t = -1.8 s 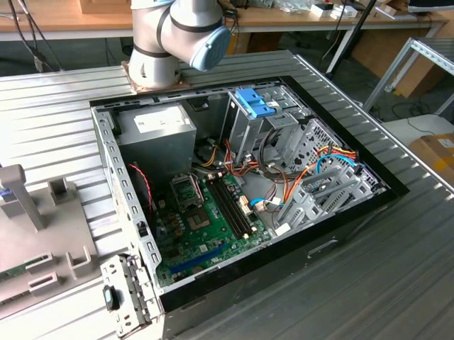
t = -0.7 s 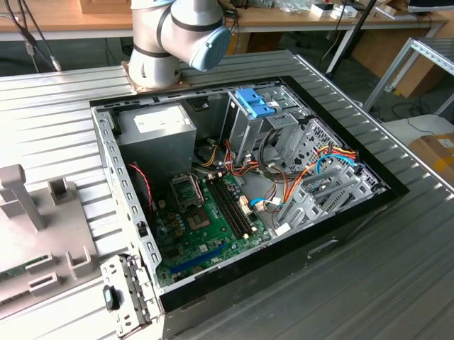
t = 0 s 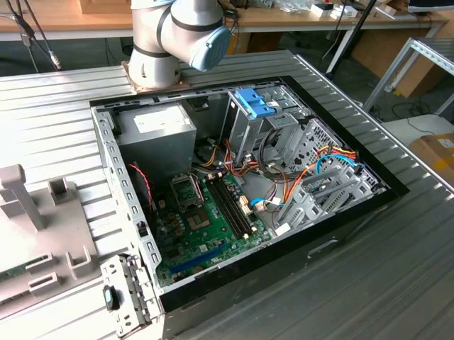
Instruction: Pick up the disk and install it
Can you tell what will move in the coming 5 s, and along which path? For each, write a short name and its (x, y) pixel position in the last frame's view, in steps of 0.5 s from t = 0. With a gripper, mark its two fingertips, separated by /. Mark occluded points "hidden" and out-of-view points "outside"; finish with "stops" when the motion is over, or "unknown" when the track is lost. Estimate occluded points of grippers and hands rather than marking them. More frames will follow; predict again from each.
hard disk in blue caddy: hidden hidden hidden (0, 69) (0, 67) (0, 64) (8, 59) (31, 55) (51, 52) (70, 50) (86, 47)
gripper: outside outside outside outside outside outside outside outside (21, 7)/(25, 20) (41, 6)/(46, 18) (57, 4)/(63, 16)

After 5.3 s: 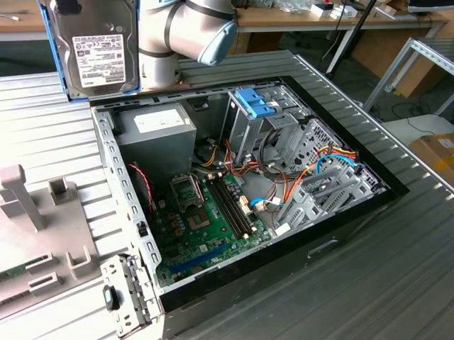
hard disk in blue caddy: (96, 45) (110, 43) (123, 40) (134, 38) (140, 37) (145, 36) (149, 36) (150, 35) (151, 35) stops
gripper: (69, 3)/(75, 14) (86, 2)/(93, 12) (97, 1)/(104, 11) outside/(115, 10) outside/(126, 8) outside/(133, 7) outside/(135, 7) outside/(135, 7) outside/(136, 7) stops

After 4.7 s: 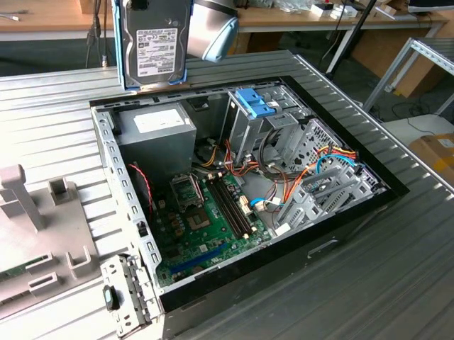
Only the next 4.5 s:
hard disk in blue caddy: (154, 38) (154, 38) (154, 38) (156, 40) (158, 43) (161, 46) (165, 51) (169, 58) (176, 67) (182, 74)
gripper: outside/(140, 9) outside/(140, 9) outside/(140, 9) (134, 2)/(142, 12) (136, 4)/(144, 14) (139, 8)/(147, 19) (141, 12)/(150, 23) (151, 25)/(159, 37) (156, 33)/(165, 45) (159, 37)/(169, 50)

